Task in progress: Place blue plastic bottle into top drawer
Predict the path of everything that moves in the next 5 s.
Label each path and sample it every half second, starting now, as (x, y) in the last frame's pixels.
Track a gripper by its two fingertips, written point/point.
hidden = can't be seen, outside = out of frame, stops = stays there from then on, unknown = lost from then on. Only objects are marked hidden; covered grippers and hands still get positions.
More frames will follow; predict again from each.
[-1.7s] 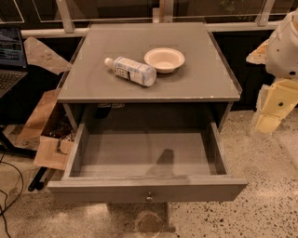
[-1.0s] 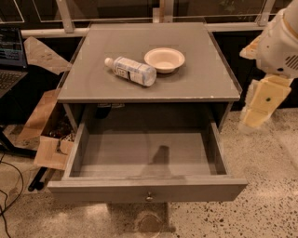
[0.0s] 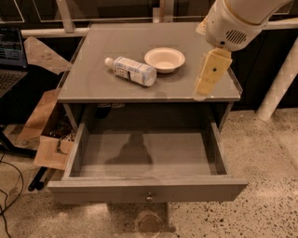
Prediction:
robot gripper: (199, 98)/(197, 87) (183, 80)/(181, 70) (170, 75)/(169, 66) (160, 77)/(159, 68) (149, 71)/(149, 63) (139, 65)/(140, 58) (132, 64)/(132, 56) (133, 66)/(133, 57) (130, 73)/(132, 63) (126, 79)/(128, 68) (122, 82)/(125, 70)

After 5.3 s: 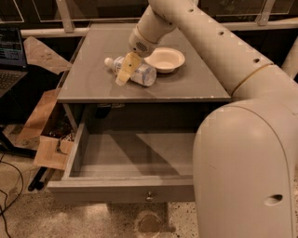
blue plastic bottle: (132, 71) (132, 71) (132, 71) (132, 71) (133, 71) (132, 73) (131, 75) (131, 74) (133, 73) (138, 71) (150, 66)
robot gripper: (120, 83)/(123, 71) (118, 85)/(122, 72) (117, 87)/(122, 73) (118, 89)/(122, 73) (119, 91)/(123, 74) (121, 86)/(125, 73) (122, 84)/(127, 73) (123, 84)/(127, 73) (124, 82)/(128, 71) (128, 79)/(133, 69) (137, 74)/(144, 64)

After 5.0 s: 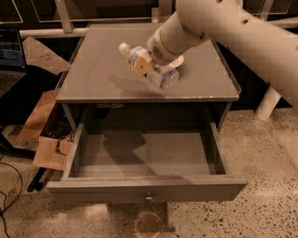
blue plastic bottle: (150, 66) (149, 84) (148, 88) (149, 93) (156, 102) (165, 114) (168, 121) (166, 126) (164, 131) (162, 137) (161, 145)
robot gripper: (137, 74)/(144, 64) (135, 90)/(142, 79) (134, 95)/(140, 84) (135, 99)/(142, 88) (140, 108)/(148, 97) (147, 119)/(157, 108) (151, 125)/(162, 114) (150, 129)/(160, 119) (148, 134)/(158, 124) (147, 139)/(157, 129) (147, 146)/(157, 137)

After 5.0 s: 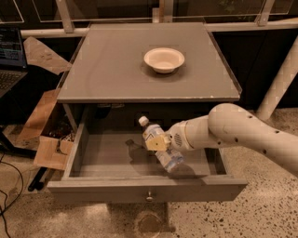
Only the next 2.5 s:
blue plastic bottle: (161, 145) (163, 151) (164, 155) (164, 159) (162, 159) (152, 166)
robot gripper: (147, 146)/(157, 137) (149, 152)/(159, 143) (150, 156)/(160, 147) (150, 160)/(160, 150) (148, 161)/(158, 149) (144, 161)/(153, 150)

